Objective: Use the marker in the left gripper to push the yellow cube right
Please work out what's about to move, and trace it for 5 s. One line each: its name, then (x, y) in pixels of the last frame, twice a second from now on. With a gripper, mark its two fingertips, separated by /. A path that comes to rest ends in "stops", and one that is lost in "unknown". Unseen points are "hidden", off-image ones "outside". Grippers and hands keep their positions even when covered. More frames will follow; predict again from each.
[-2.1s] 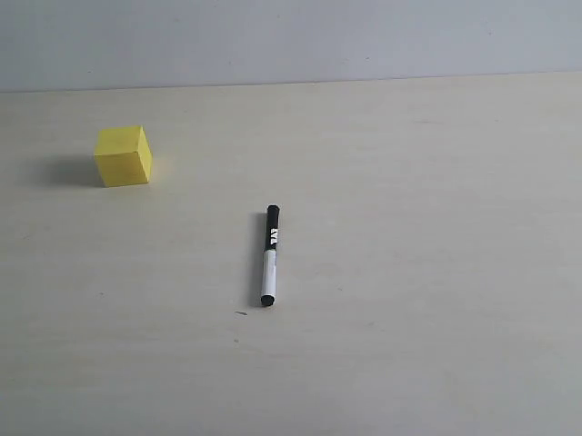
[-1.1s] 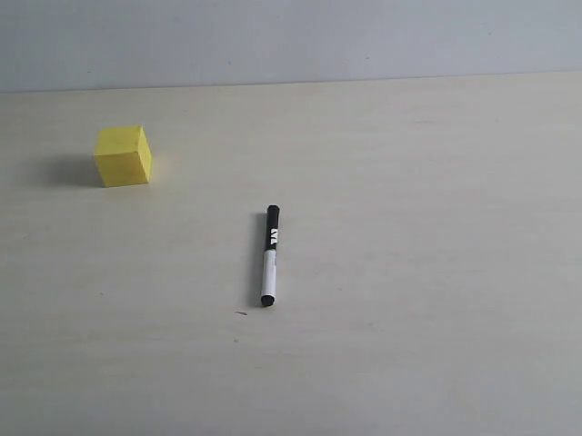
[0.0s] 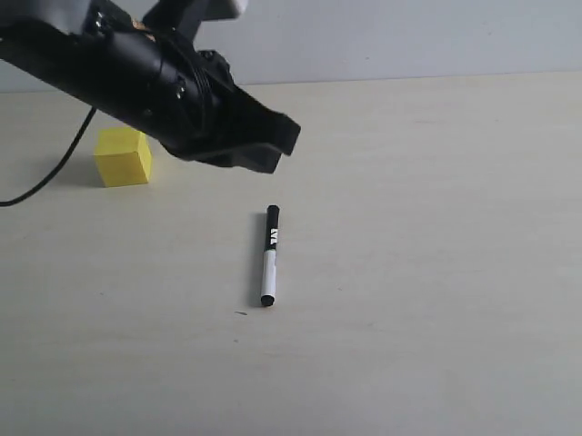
black and white marker: (270, 255) (270, 255) (270, 255) (270, 255) (270, 255) (270, 255) (270, 255) (216, 188) (148, 103) (55, 98) (21, 146)
robot's left gripper: (275, 166)/(276, 166) (243, 216)/(280, 230) (243, 225)/(292, 237) (244, 255)/(292, 264) (231, 262)/(279, 268) (243, 259)/(290, 262) (243, 271)/(289, 275) (260, 256)/(277, 260) (176, 145)/(186, 161) outside outside

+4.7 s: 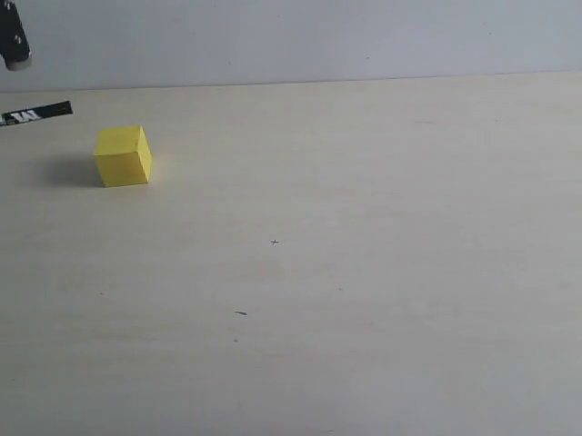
black and white marker: (12, 118) (26, 165) (37, 157) (60, 158) (57, 155) (69, 155) (124, 150) (121, 142) (145, 140) (180, 140) (216, 139)
yellow cube: (123, 156) (123, 156) (123, 156) (142, 155) (163, 154) (188, 153) (207, 148) (221, 146) (241, 144) (262, 141) (284, 139)
robot's left gripper: outside (8, 162)/(5, 175) (26, 155)/(25, 168) (67, 152)/(64, 164) (48, 154)/(45, 166) (73, 152)/(71, 164) (109, 149)/(107, 161) (105, 140)/(103, 153) (115, 145)/(112, 156) (149, 147)/(146, 158) (198, 137)/(196, 148)

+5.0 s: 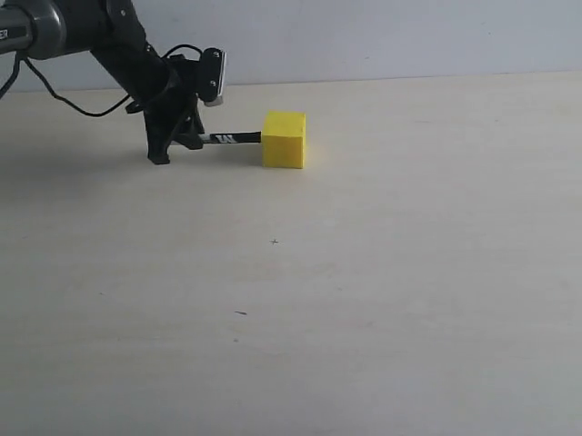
black and white marker: (216, 139) (206, 139) (197, 138) (197, 136) (206, 133) (234, 129) (263, 135) (293, 142) (284, 140) (286, 139) (267, 128)
yellow cube: (284, 139) (287, 139) (290, 138) (291, 138) (293, 138) (300, 139) (335, 144) (369, 149) (372, 148) (385, 145) (385, 145)
robot's left gripper: (198, 137)/(196, 148) (180, 132)/(177, 144) (181, 133)/(177, 144) (176, 119)/(173, 130) (194, 130)/(191, 141) (225, 125)/(223, 137) (229, 115)/(227, 127) (279, 137)/(276, 149) (282, 136)/(281, 148) (273, 138)/(273, 150) (244, 122)/(246, 134)

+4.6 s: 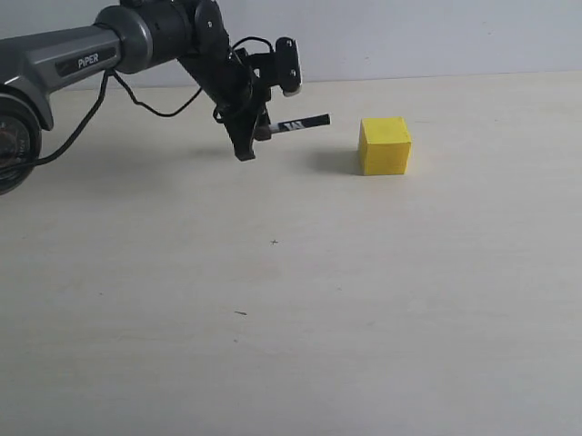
black and white marker: (282, 127) (264, 128) (293, 139) (320, 141) (299, 136) hidden hidden hidden hidden hidden hidden
yellow cube: (385, 145) (385, 145) (385, 145) (392, 145) (395, 146) (396, 146) (396, 146) (396, 146) (396, 146) (403, 147) (443, 152)
robot's left gripper: (268, 129)/(269, 141) (245, 126)/(246, 138) (273, 134)/(274, 146) (299, 136)/(300, 149) (278, 129)/(279, 142) (294, 126)/(294, 140) (293, 131)/(293, 145) (296, 113)/(296, 127) (295, 113)/(295, 127) (303, 122)/(302, 136) (327, 121)/(327, 136)

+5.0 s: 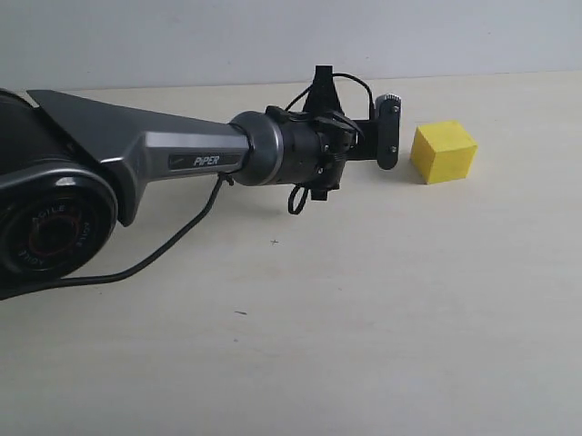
black and white marker: hidden hidden (335, 141) (354, 148) (368, 153) (382, 146) (357, 153) (358, 157) (382, 158) (376, 138) (359, 140)
yellow cube: (443, 152) (443, 152) (443, 152) (443, 152) (443, 152) (446, 151) (446, 151) (446, 151) (462, 150) stops
robot's left gripper: (327, 121)/(327, 136) (312, 126)/(312, 140) (316, 131)/(318, 146) (338, 142)/(341, 157) (346, 155)/(352, 168) (359, 149)/(366, 161) (336, 155)/(343, 167) (338, 158)/(345, 170) (363, 159)/(369, 172) (351, 137)/(361, 150) (349, 163)/(364, 174)

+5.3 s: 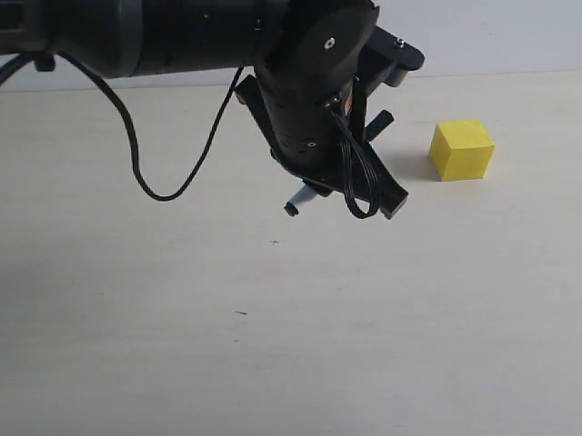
black and white marker: (339, 163) (384, 160) (351, 156) (332, 152) (364, 152) (383, 154) (361, 166) (301, 194) (274, 249) (269, 244) (270, 250)
robot's left gripper: (316, 177)/(332, 189) (362, 169)/(374, 181) (324, 155)/(335, 164) (318, 155)/(327, 166) (345, 160)/(354, 172) (362, 161)/(371, 172) (355, 168)/(367, 177) (276, 218)/(291, 223) (260, 268)/(277, 267) (266, 269)/(283, 266) (268, 271)/(285, 268)

